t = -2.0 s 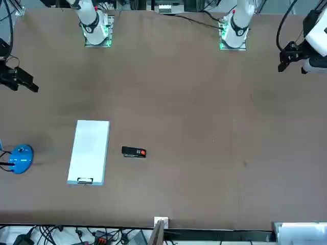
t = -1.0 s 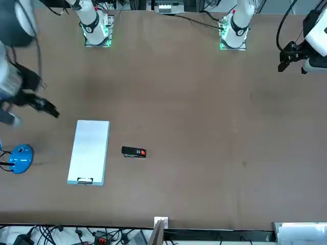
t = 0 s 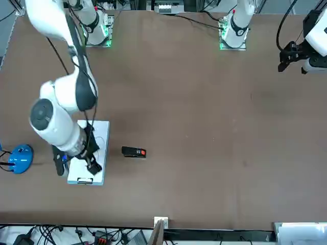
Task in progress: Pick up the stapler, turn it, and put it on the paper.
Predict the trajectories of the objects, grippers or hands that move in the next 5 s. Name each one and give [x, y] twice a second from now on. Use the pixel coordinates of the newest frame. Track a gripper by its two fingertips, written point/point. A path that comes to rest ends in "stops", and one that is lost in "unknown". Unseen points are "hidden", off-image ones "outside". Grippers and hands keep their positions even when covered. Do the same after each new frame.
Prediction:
black stapler: [134, 152] [134, 152] [134, 152] [134, 152] [134, 152] [134, 152] [134, 152] [134, 152] [134, 151] [129, 144] [116, 134]
left gripper: [98, 172]/[98, 155] [107, 176]/[110, 159] [114, 173]/[119, 156] [123, 169]/[127, 152] [127, 166]/[131, 149] [128, 164]/[131, 147] [128, 163]/[131, 146] [129, 160]/[131, 146] [129, 157]/[131, 146] [126, 152]/[126, 141] [116, 143]/[112, 133]

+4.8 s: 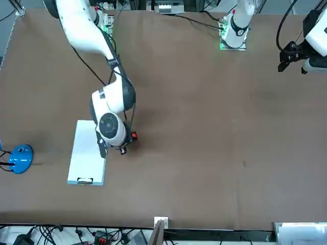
black stapler: [126, 138] [106, 131] [90, 130] [83, 134] [84, 139] [87, 143] [88, 144] [88, 145] stops
left gripper: [125, 147]/[122, 135] [108, 139]/[101, 131] [93, 136]/[85, 132] [87, 137]/[78, 136] [88, 141]/[79, 140] [91, 145]/[82, 144] [92, 146]/[83, 145] [92, 147]/[83, 146] [92, 148]/[83, 147] [92, 149]/[81, 148] [85, 145]/[72, 143]

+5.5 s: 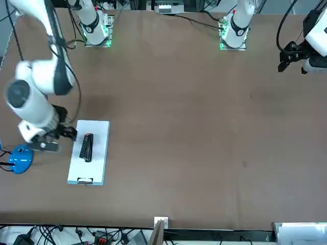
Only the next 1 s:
left gripper: [76, 139]/[62, 137] [55, 118]/[37, 113] [39, 91]/[18, 86]

